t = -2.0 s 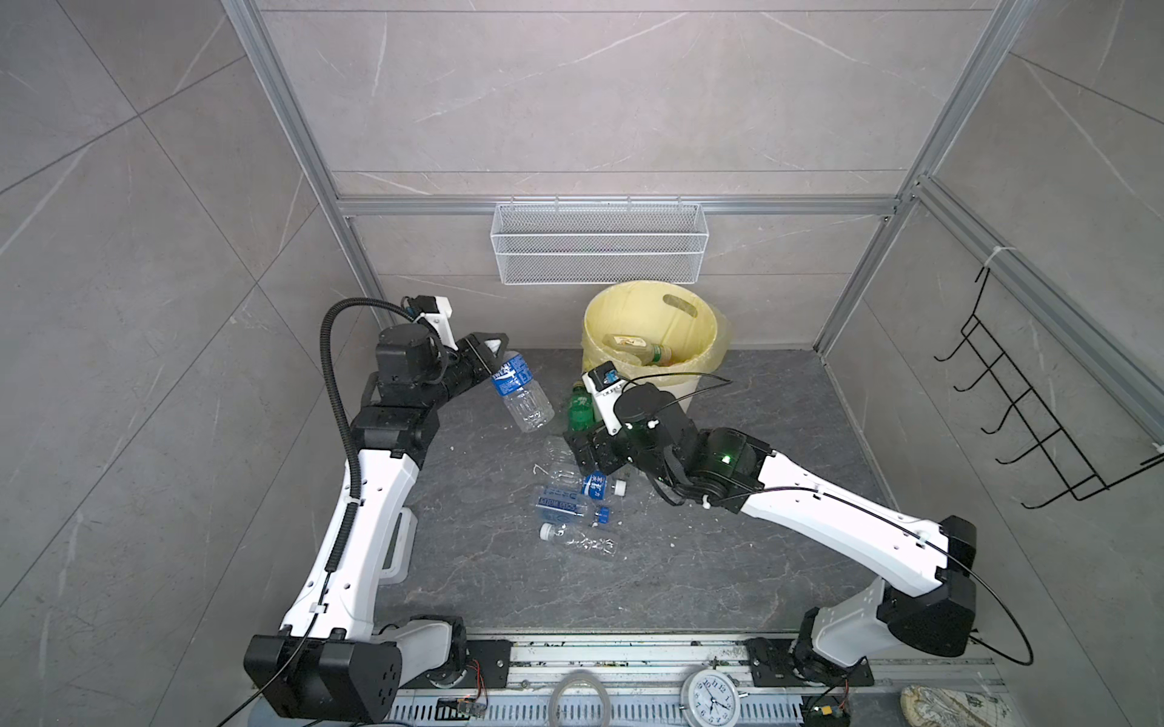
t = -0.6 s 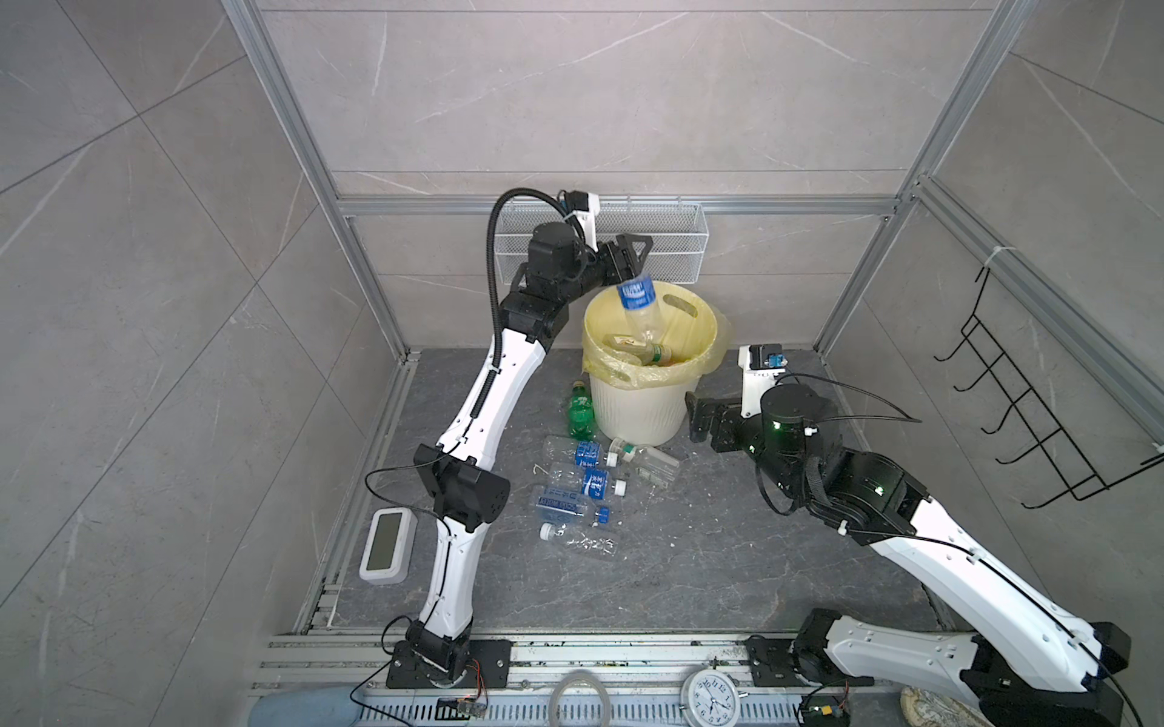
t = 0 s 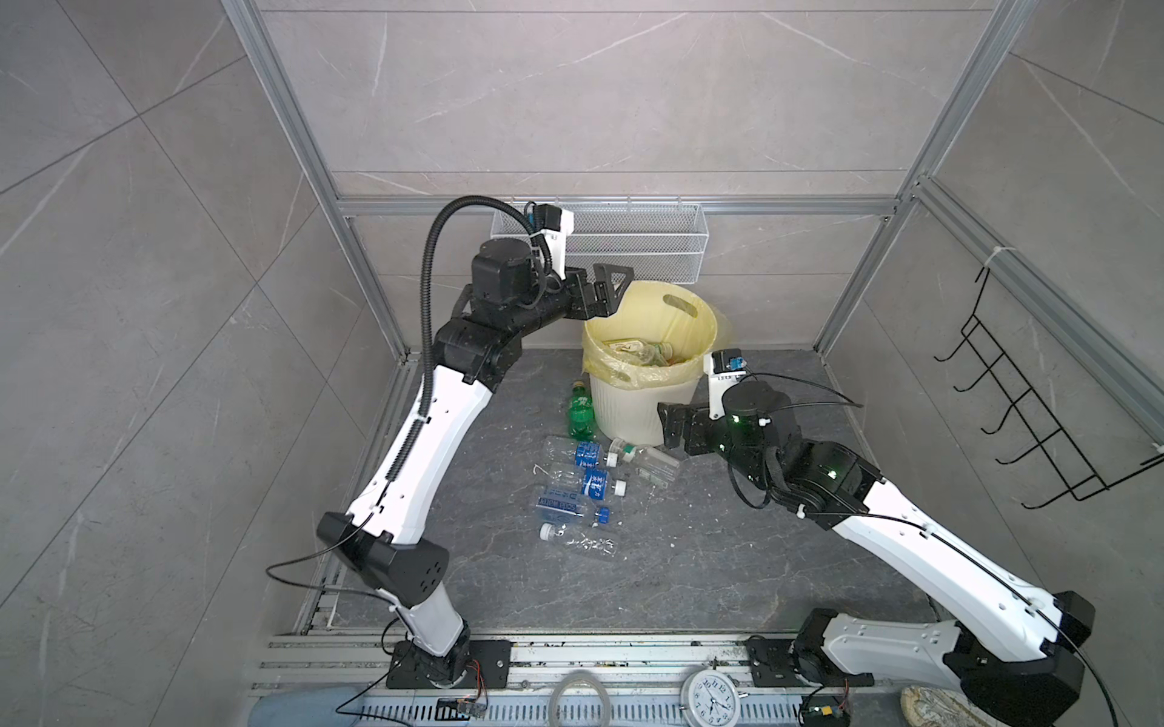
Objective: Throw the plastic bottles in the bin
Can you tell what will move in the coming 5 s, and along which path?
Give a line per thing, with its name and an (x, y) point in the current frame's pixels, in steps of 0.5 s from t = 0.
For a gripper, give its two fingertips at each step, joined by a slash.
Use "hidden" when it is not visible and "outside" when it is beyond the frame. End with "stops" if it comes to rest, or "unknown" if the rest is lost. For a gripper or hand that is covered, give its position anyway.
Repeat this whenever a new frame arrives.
left gripper: (633, 271)/(615, 309) (562, 336)/(551, 363) (548, 375)/(532, 401) (536, 409)/(514, 433) stops
right gripper: (657, 403)/(666, 447) (648, 420)/(657, 458) (648, 457)/(656, 492) (649, 486)/(656, 519) (650, 468)/(654, 501) (640, 460)/(644, 492) (634, 459)/(640, 489) (634, 463)/(640, 492) (636, 470)/(642, 500) stops

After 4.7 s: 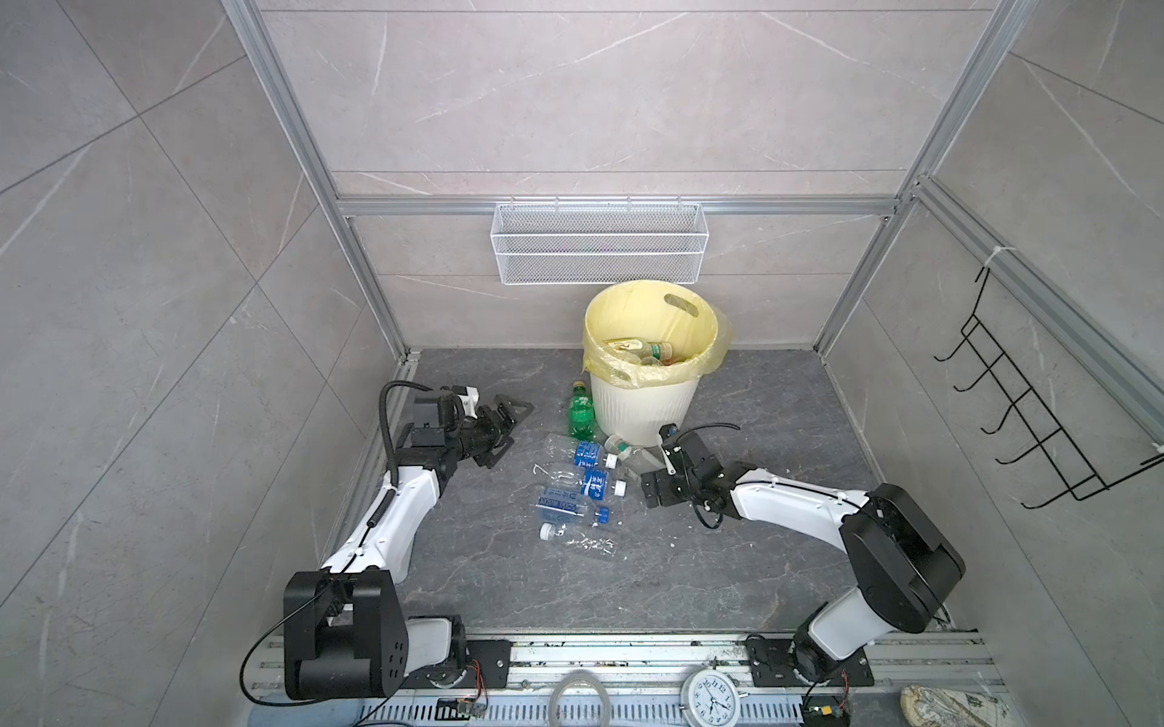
square clear bottle with green neck band: (638, 460) (637, 458) (635, 460) (644, 465) (648, 465) (632, 457) (594, 444) (584, 447) (578, 443) (574, 447) (559, 442)
left gripper: (533, 407)/(513, 440) (533, 407)/(513, 440) (533, 407)/(513, 440) (533, 407)/(513, 440) (535, 407)/(515, 440) (545, 409)/(526, 440) (562, 412)/(546, 439) (565, 406)/(550, 434) (568, 411)/(554, 437) (563, 409)/(549, 434) (550, 402)/(536, 424)
right gripper: (640, 474)/(649, 505) (631, 469)/(642, 500) (635, 473)/(646, 502) (645, 481)/(657, 511) (651, 483)/(662, 514) (636, 480)/(650, 511) (599, 471)/(618, 502) (589, 473)/(609, 504) (579, 466)/(601, 498) (572, 469)/(594, 501) (559, 464)/(579, 495)

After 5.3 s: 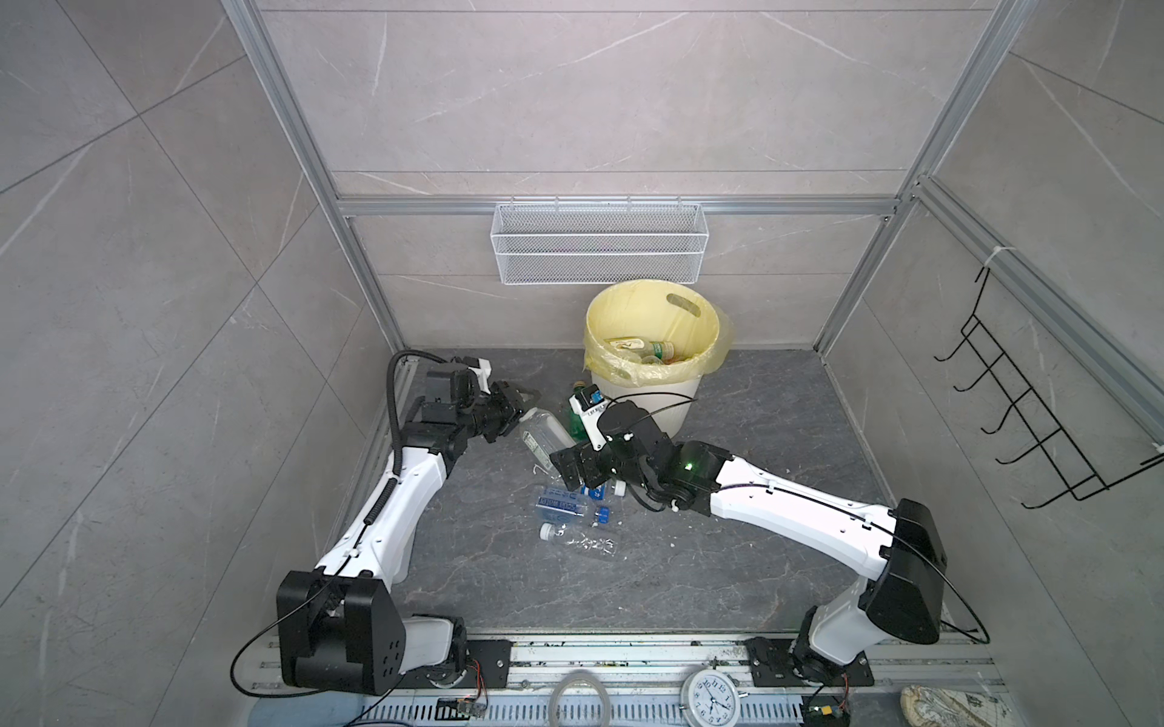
square clear bottle with green neck band: (546, 438) (532, 388) (543, 328) (611, 286) (638, 336) stops
left gripper: (536, 394)/(524, 414) (521, 336)/(508, 362) (531, 268)/(519, 300) (606, 223)/(592, 259) (657, 273)/(648, 296) (648, 254)/(637, 285) (609, 331)/(602, 358) (565, 386)/(559, 406) (552, 422)/(539, 442) (545, 444)/(525, 466) (541, 453)/(518, 480)
right gripper: (551, 454)/(569, 487) (594, 412)/(609, 452) (639, 364)/(651, 408) (687, 326)/(696, 370) (697, 336)/(707, 374) (684, 351)/(697, 387) (660, 340)/(667, 373) (651, 385)/(660, 416) (622, 458)/(637, 491) (596, 512)/(614, 544) (575, 545)/(596, 574)

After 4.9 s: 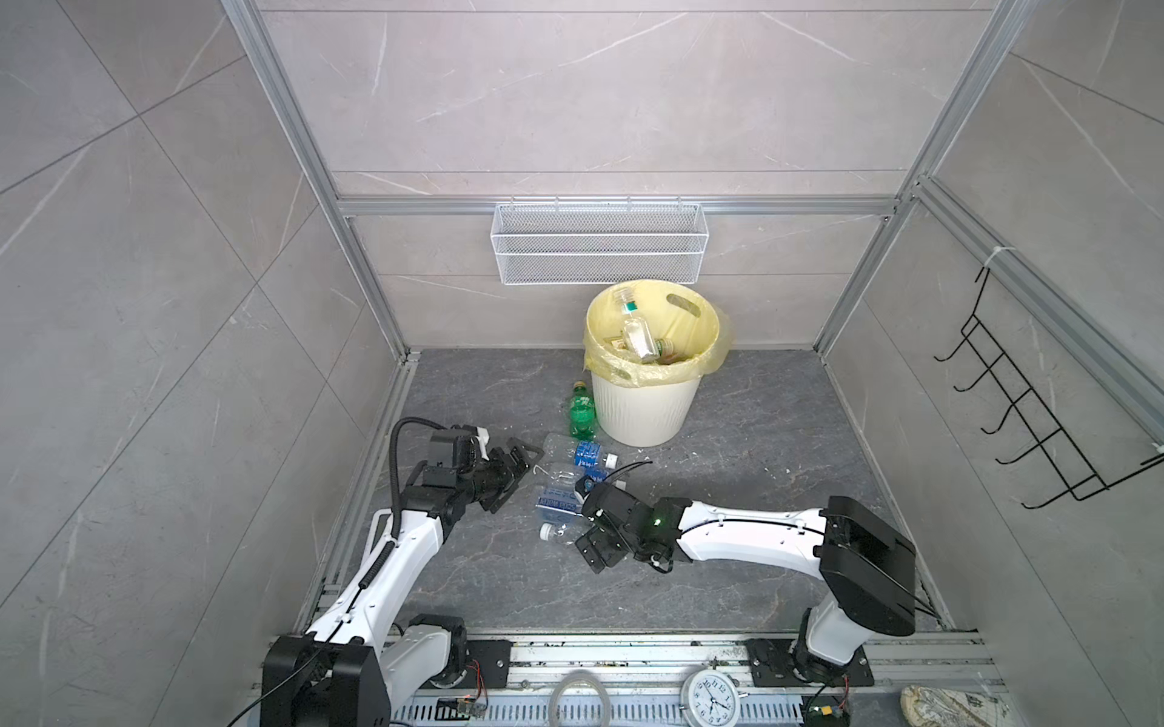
clear bottle with white cap: (580, 538) (580, 538) (580, 535) (580, 533) (569, 471) (578, 379) (635, 281) (675, 298) (669, 342) stops
left gripper: (542, 453)/(518, 478) (538, 454)/(515, 485) (534, 453)/(510, 485) (530, 453)/(506, 485) (514, 424)/(498, 454) (511, 390)/(501, 415) (549, 360)/(537, 385) (580, 353)/(568, 381) (573, 373)/(561, 398) (558, 399)/(541, 423) (542, 424)/(520, 451)
right gripper: (577, 542)/(597, 571) (573, 553)/(595, 580) (574, 549)/(597, 576) (575, 545)/(600, 573) (568, 490)/(592, 520) (577, 406)/(596, 444) (624, 312)/(634, 358) (651, 286)/(653, 326) (647, 313)/(650, 354) (618, 398)/(628, 432) (579, 481)/(596, 509)

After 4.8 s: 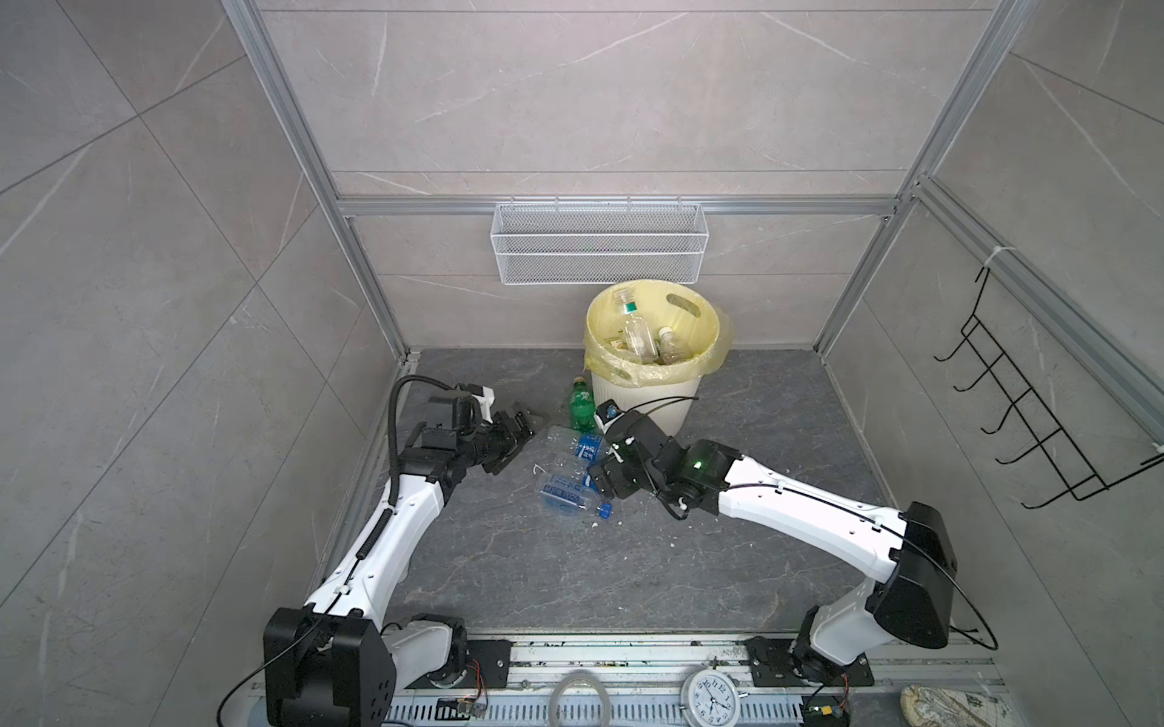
bluish bottle with blue cap: (573, 498) (573, 498) (573, 502) (570, 503) (562, 507) (560, 507) (558, 509) (557, 507) (553, 500) (544, 478) (558, 423)
left gripper: (544, 418)/(524, 442) (538, 436)/(513, 471) (535, 434)/(511, 471) (534, 441)/(511, 476) (531, 440)/(509, 476) (529, 440)/(507, 476) (527, 440)/(506, 476) (520, 442)/(498, 480) (509, 440)/(489, 480) (500, 416)/(482, 453) (514, 394)/(499, 424)
right gripper: (589, 469)/(606, 496) (558, 505)/(577, 534) (555, 516)/(573, 543) (552, 523)/(570, 551) (544, 531)/(562, 560) (540, 529)/(560, 556) (538, 520)/(558, 543) (540, 518)/(560, 543) (538, 507)/(558, 534) (533, 485)/(553, 513) (549, 437)/(569, 467)

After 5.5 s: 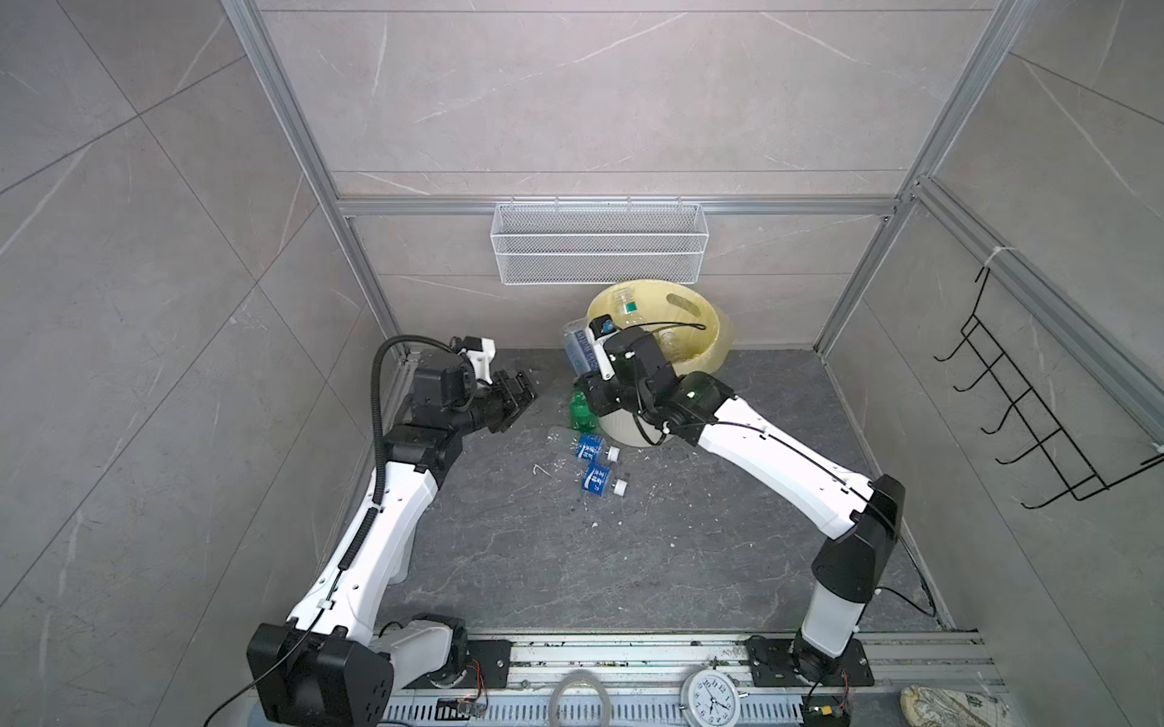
bluish bottle with blue cap: (586, 358) (682, 264) (675, 342) (672, 349) stops
small blue-label bottle: (589, 478) (589, 478) (589, 478) (589, 478) (589, 478) (589, 478) (589, 478) (589, 478) (586, 476) (573, 464) (562, 454)
left gripper: (540, 374)/(531, 398) (622, 354)/(595, 382) (629, 363)/(604, 391) (625, 380)/(601, 405) (607, 401)/(590, 423) (581, 428)/(566, 448) (568, 435)/(549, 460) (554, 442)/(532, 472) (541, 445)/(516, 480) (527, 436)/(505, 471) (516, 429)/(497, 463)
right gripper: (577, 382)/(597, 414) (666, 291)/(677, 345) (655, 287)/(655, 325) (658, 297)/(659, 337) (644, 352)/(651, 389) (619, 419)/(631, 453) (601, 443)/(615, 474) (583, 466)/(599, 494) (569, 483)/(585, 509) (565, 474)/(582, 501) (562, 467)/(580, 494)

